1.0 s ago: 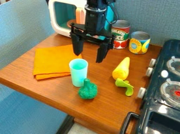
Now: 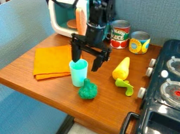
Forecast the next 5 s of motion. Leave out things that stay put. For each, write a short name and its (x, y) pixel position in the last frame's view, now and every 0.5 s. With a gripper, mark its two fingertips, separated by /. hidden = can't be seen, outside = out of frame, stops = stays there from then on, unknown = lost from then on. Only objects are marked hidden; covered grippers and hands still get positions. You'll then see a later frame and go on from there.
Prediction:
light turquoise plastic cup: (79, 72) (79, 72) (79, 72) (79, 72) (80, 72) (81, 65) (95, 44) (102, 49) (100, 54) (101, 56) (103, 58)
black robot gripper: (75, 62)/(94, 71) (77, 64)/(95, 73) (78, 65)/(95, 74) (79, 67)/(93, 75) (83, 70)/(90, 74) (86, 64)/(89, 66) (98, 41)/(102, 43) (105, 45)/(109, 48) (103, 51)/(107, 53) (104, 53)/(110, 56) (105, 55)/(112, 58)

